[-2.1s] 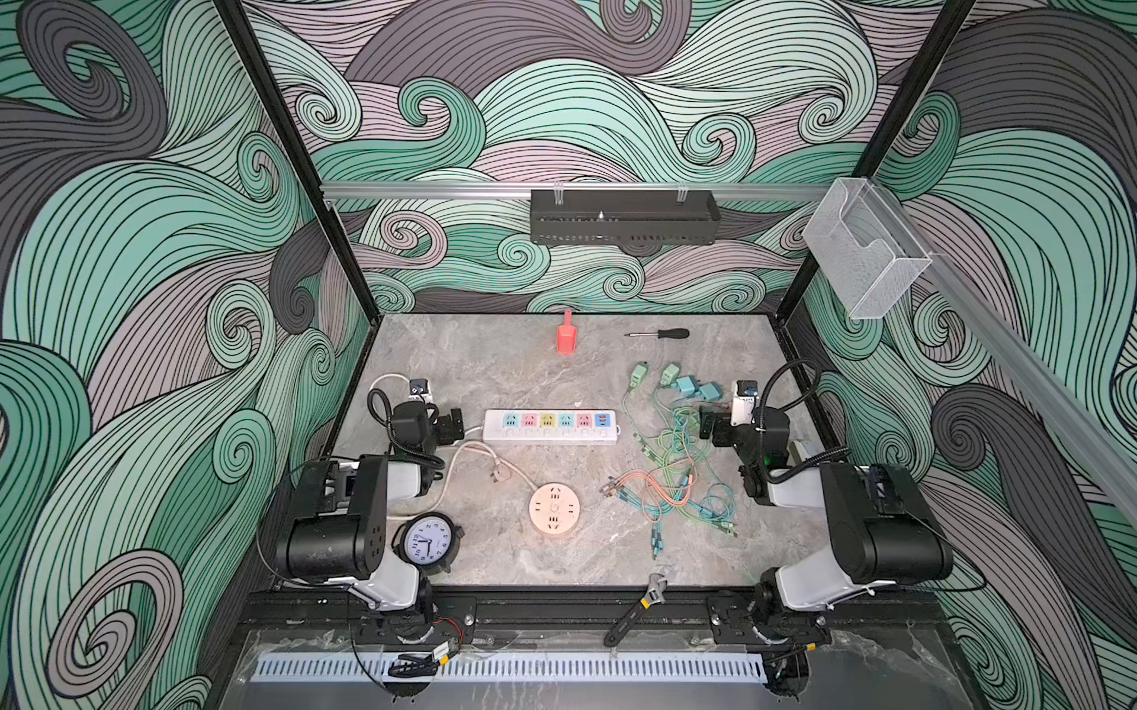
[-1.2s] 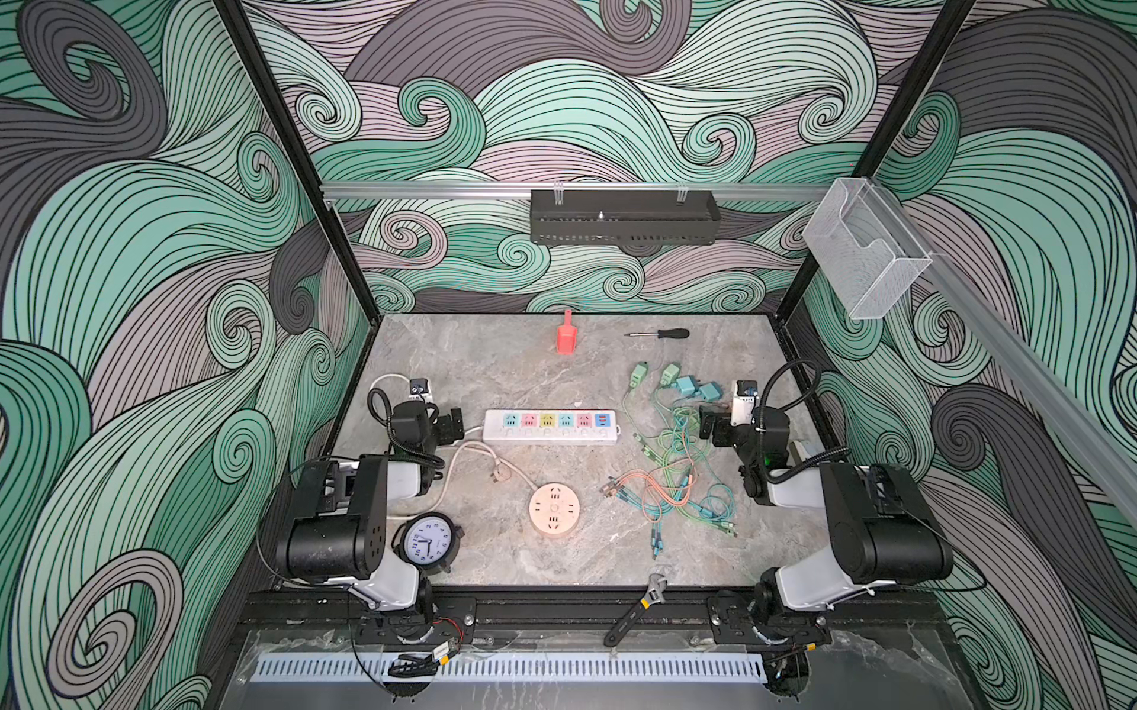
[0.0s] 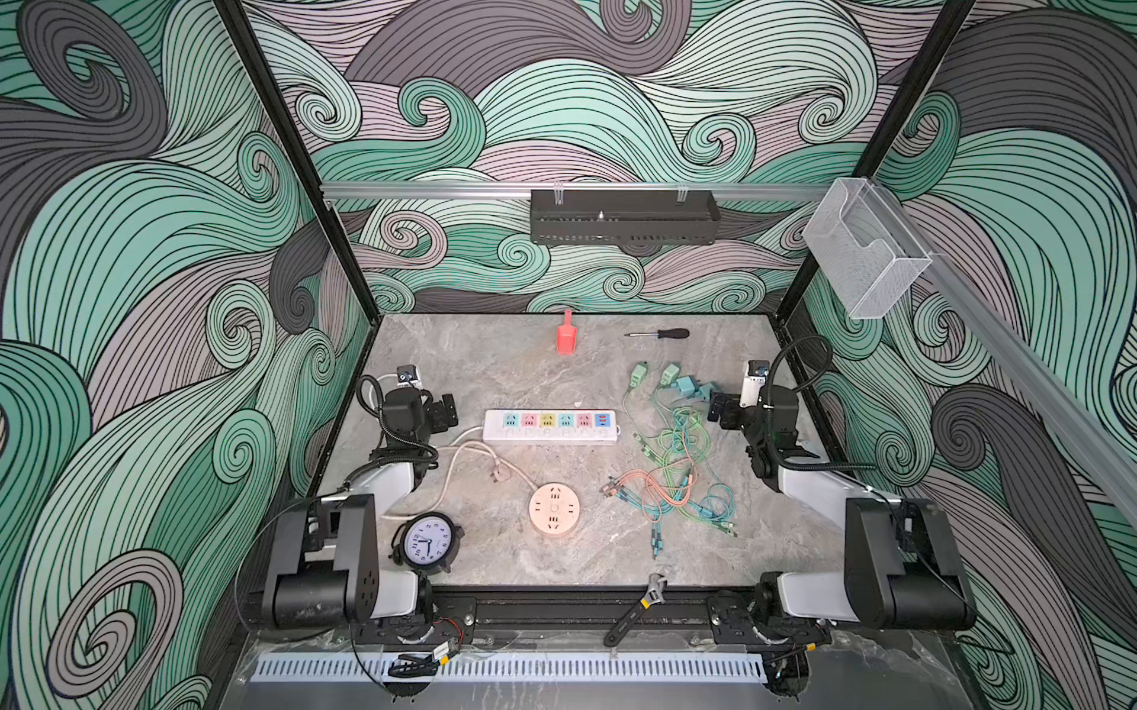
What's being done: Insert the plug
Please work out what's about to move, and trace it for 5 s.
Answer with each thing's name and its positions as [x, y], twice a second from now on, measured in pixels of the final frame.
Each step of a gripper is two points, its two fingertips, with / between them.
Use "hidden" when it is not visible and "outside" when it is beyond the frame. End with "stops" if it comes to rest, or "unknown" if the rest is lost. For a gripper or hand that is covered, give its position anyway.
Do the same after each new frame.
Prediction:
robot's left gripper: [406, 404]/[448, 396] [429, 385]/[473, 378] [439, 391]/[483, 385] [441, 402]/[486, 400] [447, 407]/[491, 407] [450, 408]/[493, 409] [453, 407]/[495, 409] [453, 401]/[496, 404] [451, 398]/[495, 402] [453, 399]/[496, 403] [470, 400]/[509, 402]
robot's right gripper: [711, 391]/[753, 393] [717, 376]/[755, 381] [731, 392]/[764, 403] [728, 405]/[758, 423] [730, 405]/[747, 427] [730, 401]/[743, 426] [731, 399]/[742, 425] [732, 402]/[743, 426] [733, 404]/[741, 421] [730, 403]/[742, 416] [716, 377]/[731, 384]

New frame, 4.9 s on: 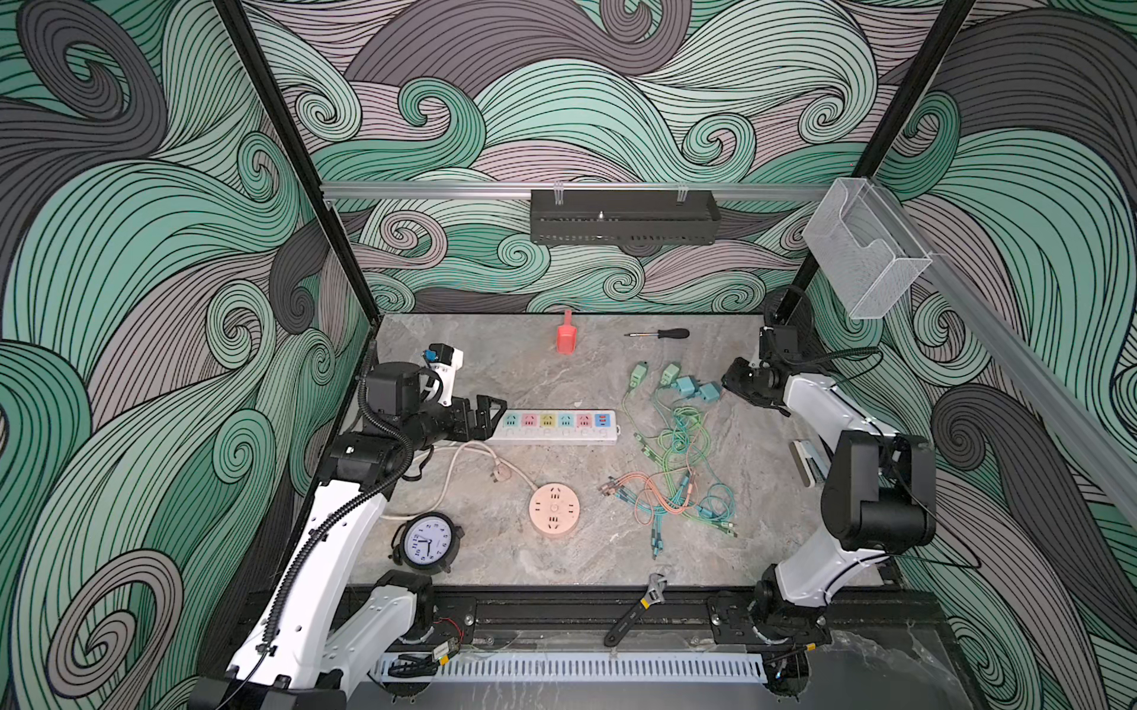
pink charger plug: hidden hidden hidden [590, 408] [591, 412] [591, 416] [592, 417] [592, 415] [592, 410] [589, 397] [585, 386]
robot's left gripper: [467, 403]/[506, 405] [491, 394]/[523, 393] [514, 378]/[538, 376] [540, 386]/[558, 386] [564, 404]/[579, 410] [575, 413]/[589, 420] [580, 417]/[589, 422] [580, 416]/[586, 419] [580, 412]/[586, 415] [580, 399]/[586, 402] [574, 386]/[579, 389]
robot's right gripper: [724, 379]/[738, 387] [667, 362]/[683, 360] [621, 391]/[634, 377] [591, 422]/[600, 403] [585, 429]/[594, 408] [584, 431]/[592, 409] [585, 431]/[593, 410] [595, 438]/[609, 407] [616, 457]/[637, 418] [608, 454]/[617, 433] [611, 436]/[614, 425]

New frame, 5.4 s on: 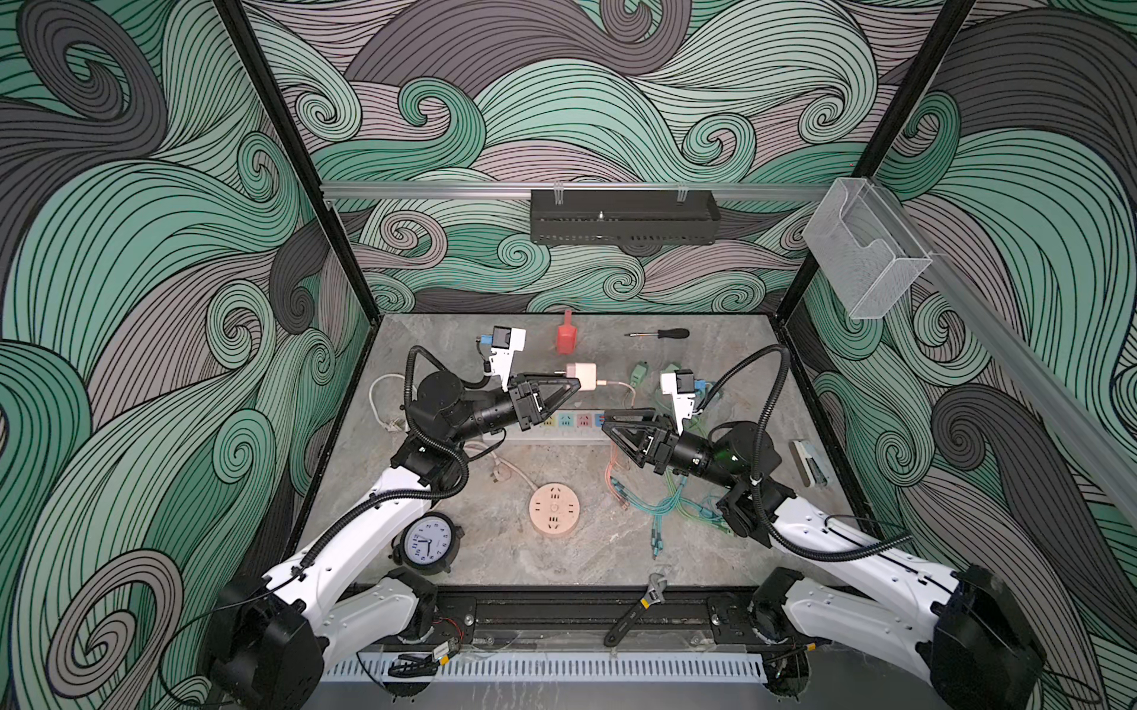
pink charger plug: [581, 376] [581, 385] [584, 391] [588, 394] [590, 398] [588, 401] [589, 409] [599, 385] [598, 364] [586, 346] [559, 324]
robot's left gripper: [576, 380]/[579, 383] [577, 389]/[580, 393] [581, 397]/[584, 401] [584, 402]/[587, 406] [586, 404]/[589, 409] [585, 408]/[588, 413] [582, 418]/[587, 422] [564, 423]/[577, 431] [535, 427]/[557, 436] [518, 446]/[545, 449] [499, 465]/[527, 466]
robot's right gripper: [603, 424]/[605, 414] [599, 411]/[598, 399] [594, 406]/[592, 396] [593, 406]/[591, 398] [593, 404]/[591, 398] [592, 405]/[591, 401] [593, 413]/[593, 409] [604, 387]/[607, 385] [605, 365]/[610, 361] [590, 348]/[596, 343] [563, 322]/[570, 317]

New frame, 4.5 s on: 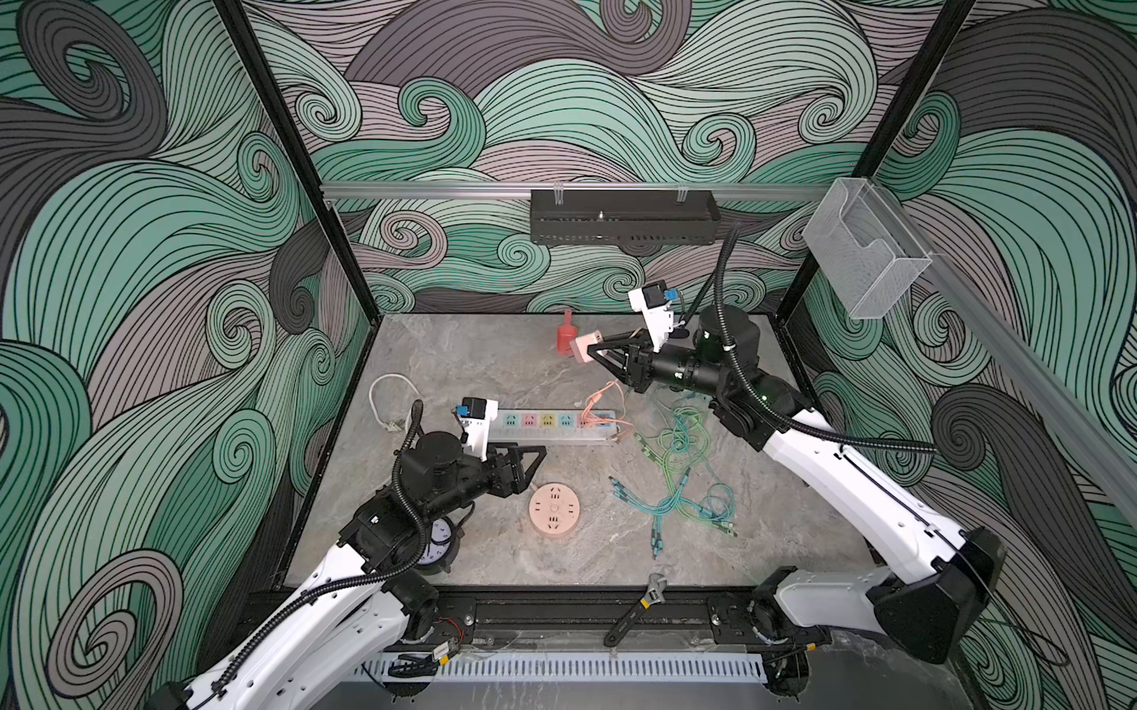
pink charger plug: [586, 346] [559, 324] [535, 315] [525, 328] [524, 352] [528, 380] [521, 398] [521, 401] [519, 401] [510, 406] [510, 406]
robot's left gripper: [518, 446]/[545, 449] [499, 465]/[527, 466] [491, 467]/[520, 468] [487, 468]/[516, 467] [482, 463]/[517, 460] [473, 444]/[503, 434] [472, 440]/[495, 427] [476, 424]/[492, 414] [476, 435]/[491, 425] stops
robot's right gripper: [590, 348]/[596, 343] [563, 322]/[570, 317] [534, 313]/[540, 309] [520, 323]/[526, 321] [525, 352]/[530, 349] [527, 380]/[532, 374] [521, 401]/[524, 393] [521, 405]/[524, 396] [520, 407]/[522, 398] stops

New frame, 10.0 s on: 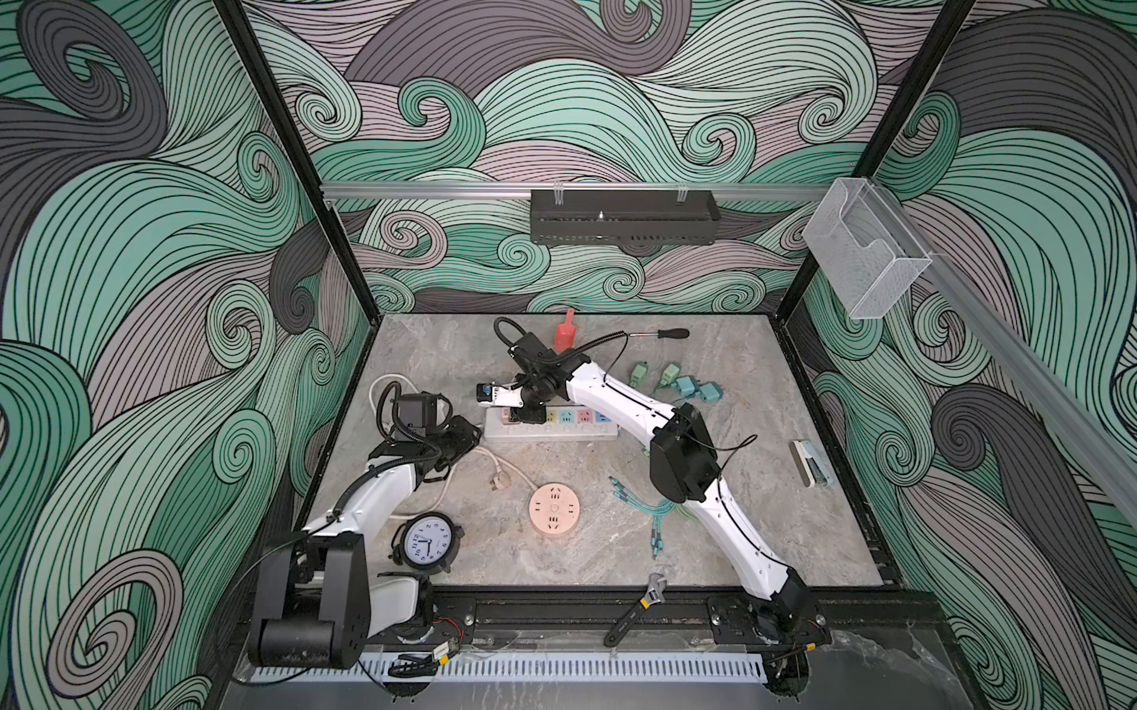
robot's right gripper: [514, 418]/[514, 408] [513, 418]/[514, 408] [527, 427]/[529, 410] [538, 433]/[542, 405] [569, 432]/[579, 405] [621, 407]/[644, 391] [663, 390]/[691, 384] [669, 385]/[695, 381] [658, 376]/[682, 373] [643, 367]/[664, 366] [632, 372]/[653, 372]

